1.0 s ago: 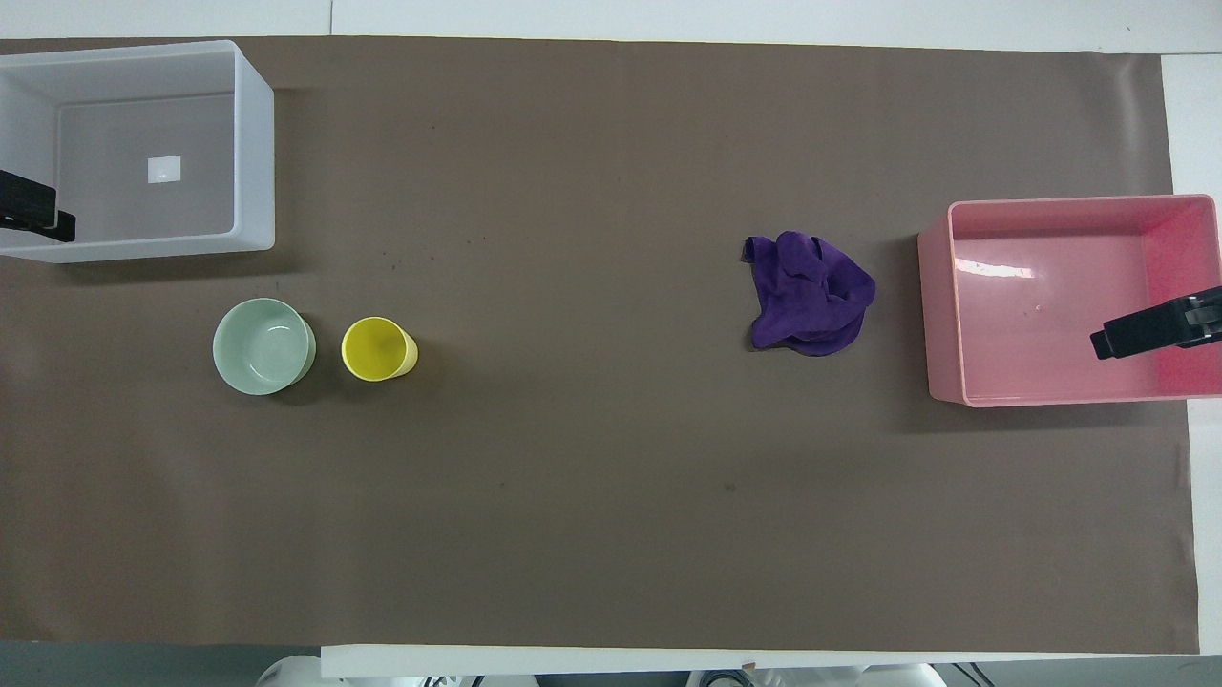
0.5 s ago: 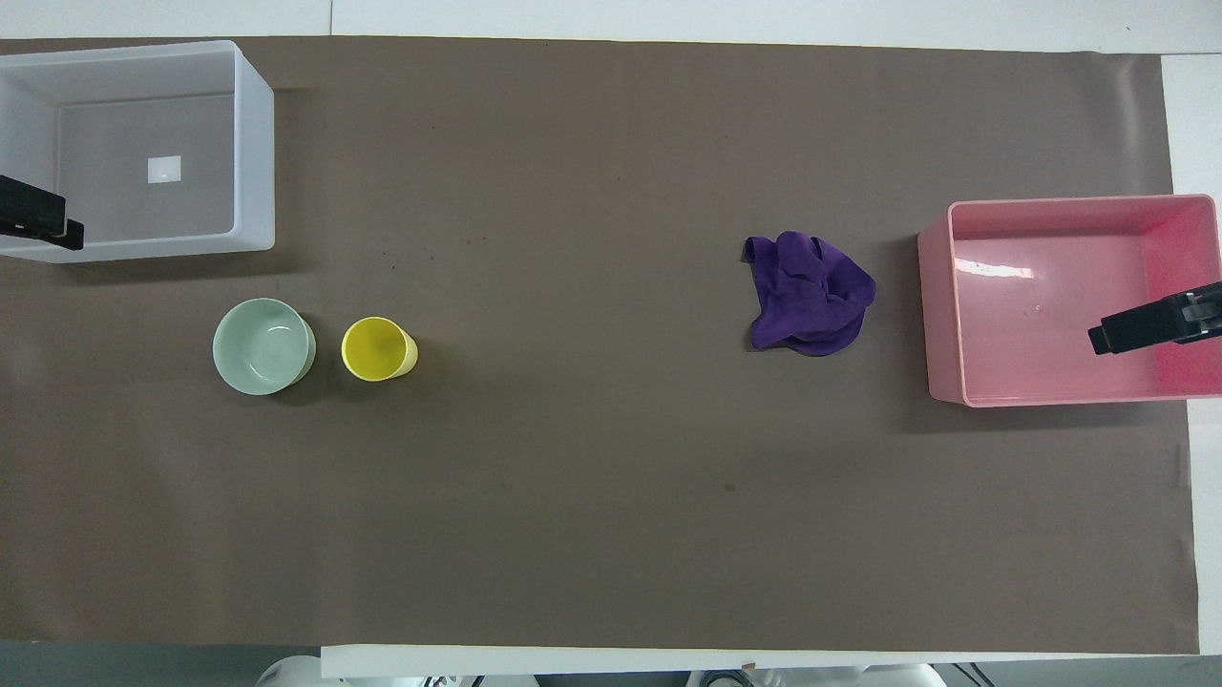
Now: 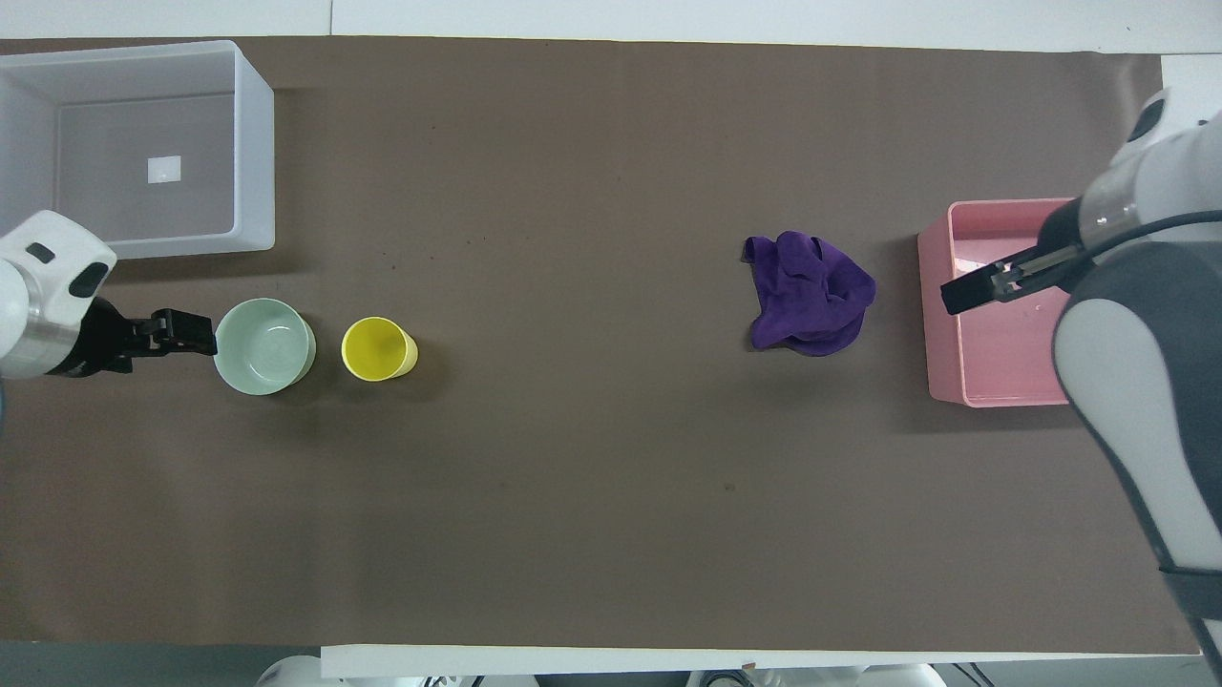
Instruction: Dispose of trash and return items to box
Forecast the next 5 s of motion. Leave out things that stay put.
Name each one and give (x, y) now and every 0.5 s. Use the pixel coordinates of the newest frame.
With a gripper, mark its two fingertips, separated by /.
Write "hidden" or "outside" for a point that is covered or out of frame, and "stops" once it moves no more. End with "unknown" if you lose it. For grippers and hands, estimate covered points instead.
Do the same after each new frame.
pale green bowl: (263, 345) (264, 345) (276, 351) (217, 313) (133, 182) (165, 151) stops
yellow cup: (378, 349) (378, 349) (378, 349) (378, 349) (378, 349) (378, 349) (378, 349) (378, 349) (378, 349) (378, 348) (363, 327)
purple cloth: (810, 294) (810, 294) (810, 294) (811, 284) (896, 285) (1049, 291) (1058, 314) (1026, 327) stops
robot's left gripper: (198, 333)/(116, 351) (259, 360)/(198, 378) (237, 360)/(233, 361) (162, 328)/(158, 329) (64, 190)/(62, 191) (130, 165)/(117, 171) (158, 140)/(78, 165) (346, 299)/(272, 314) (357, 342)/(283, 355) (358, 349)/(312, 359) (341, 340)/(339, 341)
robot's right gripper: (1046, 276)/(960, 304) (880, 257)/(813, 285) (835, 287)/(786, 308) (823, 292)/(819, 293) (901, 280)/(896, 281) (1088, 289)/(1082, 290) (1058, 315)/(1054, 316) (1046, 330)/(1040, 331) (1077, 320)/(1017, 333) (981, 293)/(907, 303) (1014, 295)/(929, 302)

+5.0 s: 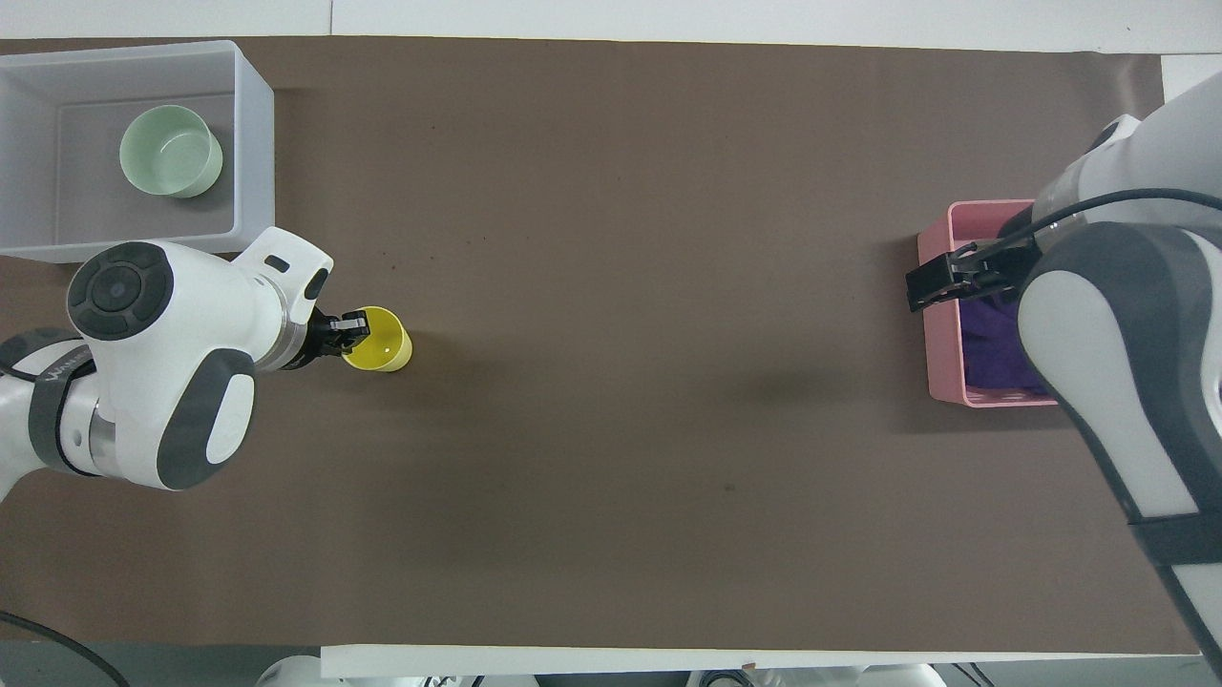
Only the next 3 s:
yellow cup: (376, 340) (231, 200) (120, 116) (139, 141) (146, 154) stops
robot's left gripper: (343, 343)/(340, 343) (205, 217)/(202, 219) (63, 131)/(61, 133) (99, 152)/(97, 154) (129, 148)/(86, 175) (162, 244)/(69, 270) (100, 303)/outside
robot's right gripper: (1004, 295)/(920, 302) (1140, 308)/(1043, 316) (1198, 309)/(1091, 320) (1181, 300)/(1075, 312) stops

